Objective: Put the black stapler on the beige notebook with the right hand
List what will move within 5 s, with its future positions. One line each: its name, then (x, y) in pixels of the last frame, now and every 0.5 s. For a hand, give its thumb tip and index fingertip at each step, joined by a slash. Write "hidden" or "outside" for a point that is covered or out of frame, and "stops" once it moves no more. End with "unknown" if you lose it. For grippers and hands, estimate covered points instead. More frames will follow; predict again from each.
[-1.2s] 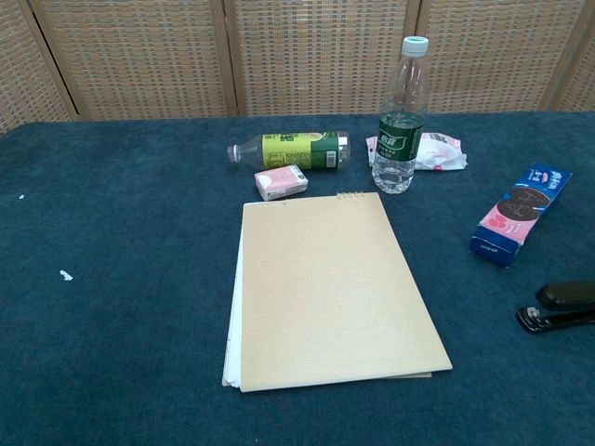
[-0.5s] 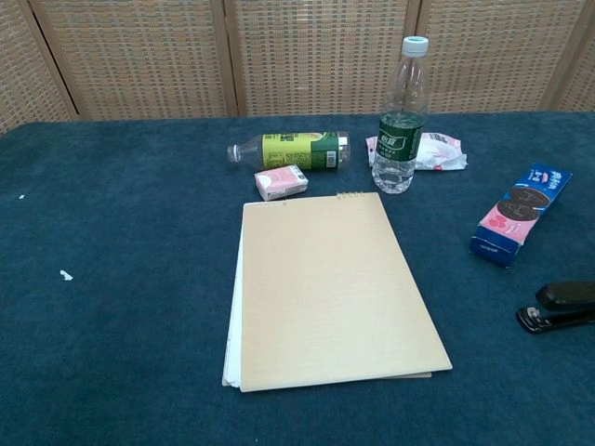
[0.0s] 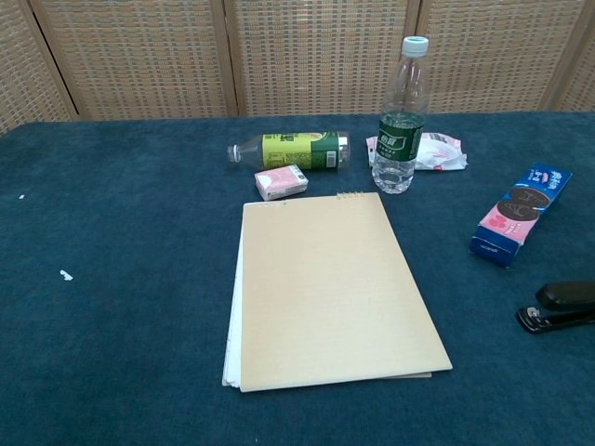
black stapler: (576, 306) (576, 306) (576, 306) (576, 306) (574, 299) (549, 258) (469, 206) (366, 232) (327, 264) (319, 286) (316, 303)
right robot hand: outside outside (593, 301)/(574, 249) (593, 312)/(571, 260) (585, 312)/(572, 273) (556, 271)/(558, 241) (473, 217)/(479, 187) (368, 241)/(373, 212) (325, 272)/(329, 244) (336, 286)/(321, 242) (381, 279)/(345, 208)

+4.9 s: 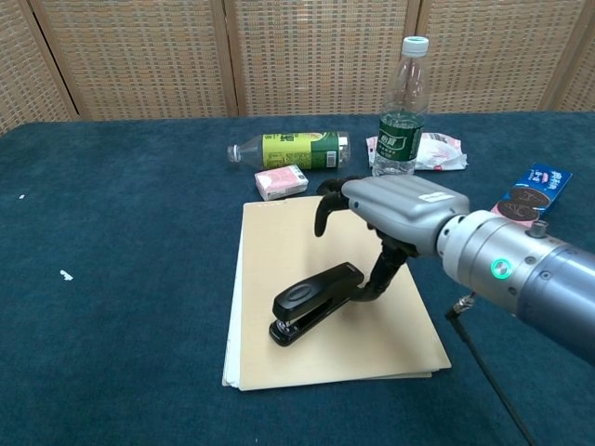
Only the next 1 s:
right robot hand: (352, 295)/(319, 234) (496, 215)/(452, 103) outside

